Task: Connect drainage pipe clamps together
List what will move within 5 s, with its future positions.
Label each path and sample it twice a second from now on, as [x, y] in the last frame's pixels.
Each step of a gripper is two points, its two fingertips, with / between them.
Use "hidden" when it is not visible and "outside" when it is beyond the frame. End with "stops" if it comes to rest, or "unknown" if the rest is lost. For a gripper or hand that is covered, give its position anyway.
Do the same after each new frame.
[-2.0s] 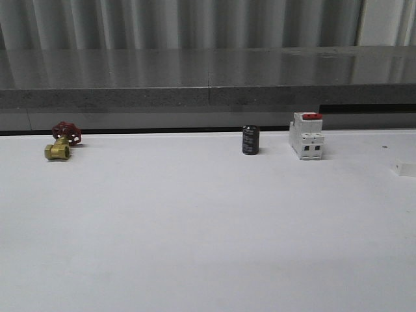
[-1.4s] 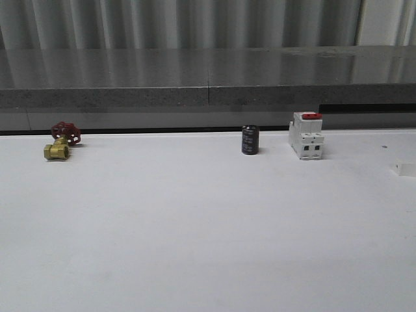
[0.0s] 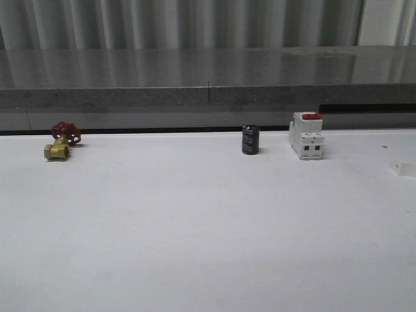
white half-ring pipe clamp: hidden hidden hidden hidden hidden hidden [21, 123] [94, 137] [126, 177] [135, 198] [135, 198]
robot's left gripper: outside outside outside outside outside outside outside [67, 137]/[79, 137] [108, 190]/[119, 189] [102, 200]/[126, 199] [82, 148]/[124, 147]

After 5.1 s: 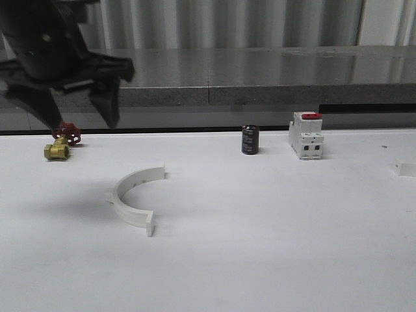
robot's left gripper: [60, 120]/[103, 119] outside outside outside stops

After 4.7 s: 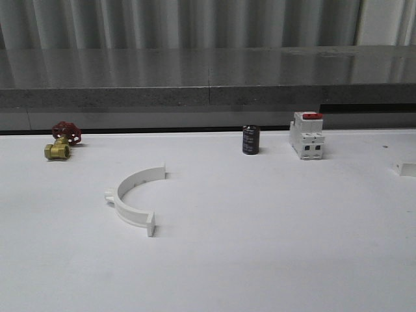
white half-ring pipe clamp: [407, 169] [404, 163] [351, 151] [260, 166] [208, 184] [191, 192] [189, 196] [184, 197] stops
robot's right gripper: outside outside [399, 149]/[415, 152] [267, 168]/[283, 169] [213, 181]/[228, 181] [207, 187]/[221, 187] [205, 193]/[219, 194] [200, 194]/[214, 195] [188, 193]/[218, 196] [203, 134]/[235, 133] [398, 55]/outside

